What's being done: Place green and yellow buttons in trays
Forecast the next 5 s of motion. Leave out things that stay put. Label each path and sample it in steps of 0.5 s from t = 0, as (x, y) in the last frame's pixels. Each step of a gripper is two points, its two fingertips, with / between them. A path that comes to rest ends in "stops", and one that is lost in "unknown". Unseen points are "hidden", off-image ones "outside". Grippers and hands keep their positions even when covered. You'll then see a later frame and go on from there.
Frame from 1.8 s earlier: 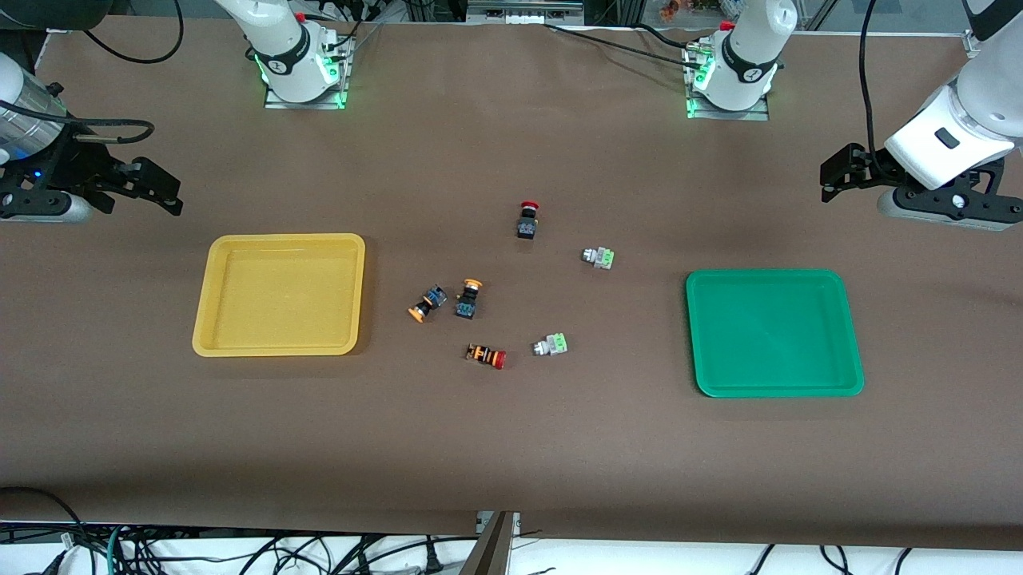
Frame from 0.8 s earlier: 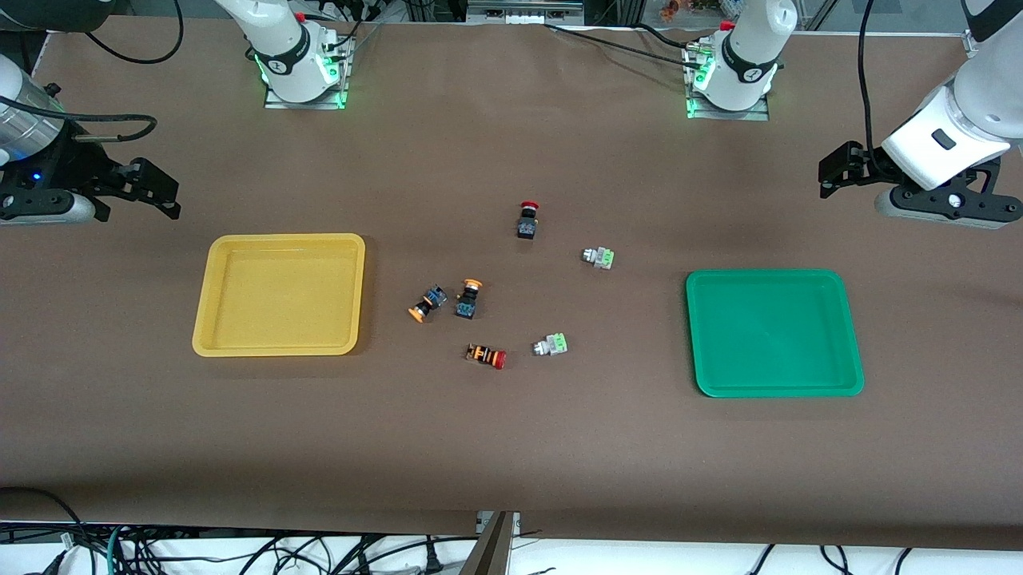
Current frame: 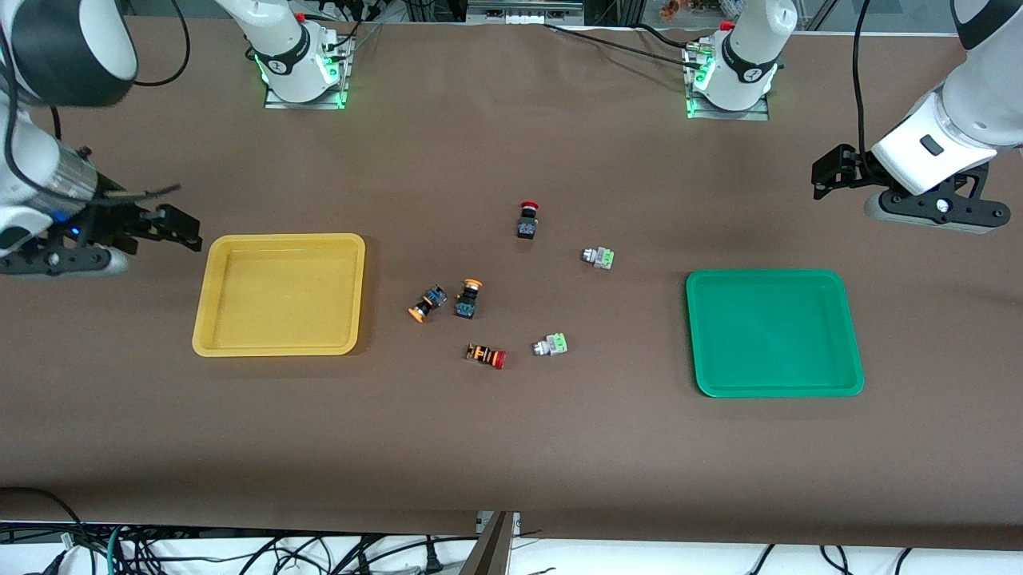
green and white button: (598, 257) (598, 257) (598, 257) (598, 257) (598, 257) (598, 257) (598, 257) (598, 257) (619, 273) (685, 296) (747, 318)
robot's left gripper: (818, 193)/(883, 202) (819, 193)/(884, 196) (747, 231)/(797, 215) (647, 278)/(688, 255) (589, 278)/(621, 254) (588, 275)/(618, 249) (584, 270)/(611, 246) (589, 266)/(603, 253) (604, 281)/(618, 268) (680, 310)/(698, 299) (740, 326)/(759, 320)
robot's right gripper: (140, 250)/(198, 247) (138, 259)/(197, 257) (118, 260)/(180, 258) (179, 252)/(237, 258) (308, 256)/(354, 276) (372, 265)/(405, 291) (400, 283)/(428, 309) (402, 288)/(431, 315) (409, 293)/(438, 319) (417, 296)/(440, 316) (420, 315)/(430, 324)

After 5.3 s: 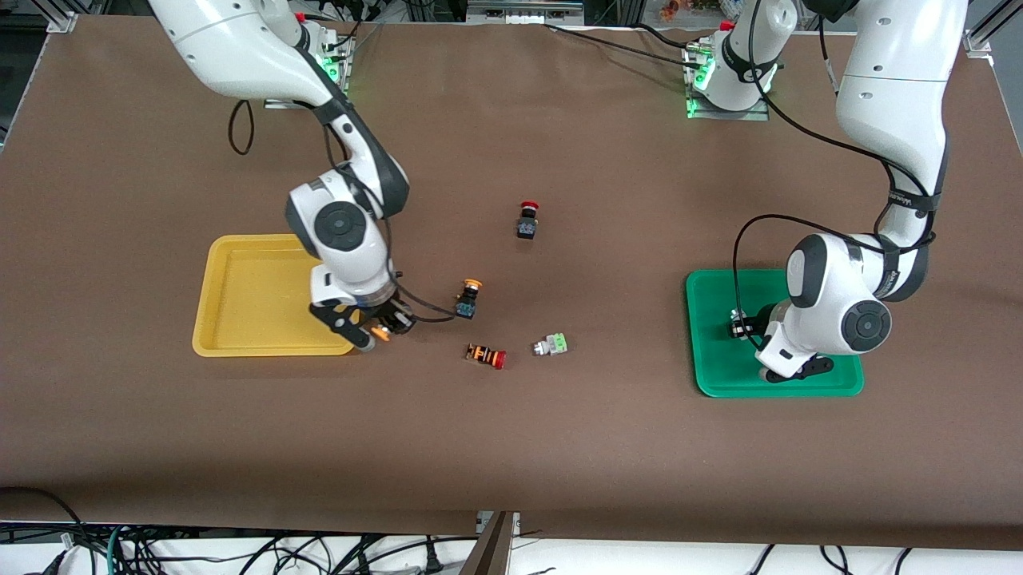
yellow push button: (388, 326) (310, 312) (271, 296) (240, 281) (253, 287) hidden (253, 287) stops
yellow push button: (468, 299) (468, 299) (468, 299) (468, 299) (468, 299) (468, 299) (468, 299) (468, 299) (468, 299) (460, 304) (445, 313)
green and white button: (550, 345) (550, 345) (550, 345) (550, 345) (550, 345) hidden hidden hidden hidden hidden (785, 342)
robot's left gripper: (731, 326)/(751, 322) (723, 339)/(769, 336) (627, 323)/(670, 346) (563, 338)/(591, 373) (544, 326)/(566, 363) (539, 326)/(558, 363) (542, 338)/(550, 355) (628, 334)/(639, 352) (774, 335)/(786, 352) (779, 331)/(793, 359) (808, 290)/(847, 330)
robot's right gripper: (386, 322)/(398, 330) (304, 317)/(318, 322) (247, 301)/(261, 303) (236, 289)/(250, 290) (212, 287)/(253, 292) (306, 288)/(347, 301) (403, 288)/(440, 308) (429, 297)/(462, 318) (447, 301)/(480, 320) (453, 313)/(471, 322) (439, 325)/(455, 333)

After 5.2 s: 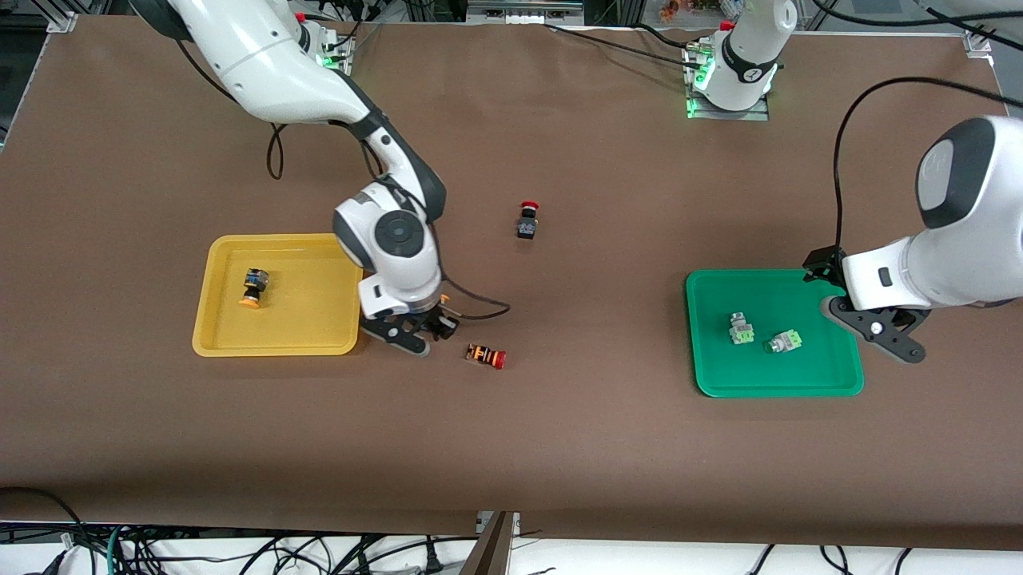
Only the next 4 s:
yellow push button: (440, 316) (359, 306) (294, 305) (304, 302) stops
robot's left gripper: (810, 277)/(860, 308) (837, 252)/(905, 251) (846, 225)/(911, 220) stops
robot's right gripper: (418, 329)/(435, 337) (349, 329)/(368, 335) (287, 327)/(306, 329) (294, 313)/(314, 316) (245, 310)/(290, 318) (175, 293)/(229, 305) (149, 272)/(208, 281) (88, 240)/(150, 246) (87, 234)/(148, 240)

